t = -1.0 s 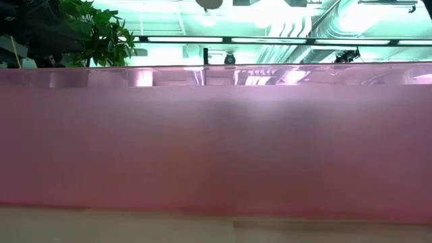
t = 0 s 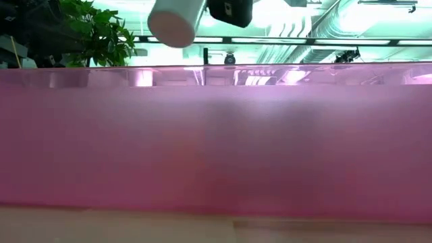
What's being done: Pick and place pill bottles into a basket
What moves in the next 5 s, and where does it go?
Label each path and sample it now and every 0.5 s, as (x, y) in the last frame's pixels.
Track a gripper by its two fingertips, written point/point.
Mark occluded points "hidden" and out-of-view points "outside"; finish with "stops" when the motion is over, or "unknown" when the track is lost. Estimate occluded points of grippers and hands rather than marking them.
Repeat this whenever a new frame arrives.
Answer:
white pill bottle: (179, 11) (170, 27) (162, 43) (155, 55) hidden hidden hidden hidden hidden hidden hidden
robot's right gripper: outside/(180, 9) (140, 35)/(154, 61) (160, 74)/(168, 97) (125, 43)/(128, 69) (143, 81)/(140, 91) (148, 86)/(145, 95) (135, 91)/(134, 101) (134, 96)/(133, 110) (134, 91)/(133, 113) outside/(126, 31) outside

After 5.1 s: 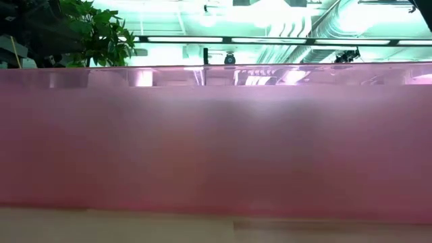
robot's left gripper: (85, 45)/(82, 32) (85, 45)/(82, 32) (85, 45)/(82, 32) (85, 45)/(82, 32) (85, 45)/(82, 32) (85, 45)/(82, 32) (85, 45)/(82, 32) (85, 45)/(82, 32) (85, 45)/(82, 32) (85, 45)/(82, 32) (92, 46)/(90, 38)
robot's right gripper: outside outside outside outside outside (332, 11)/(327, 30) (336, 10)/(333, 26) (357, 5)/(343, 18) (349, 27)/(334, 42) (348, 41)/(332, 55) (347, 49)/(332, 62)

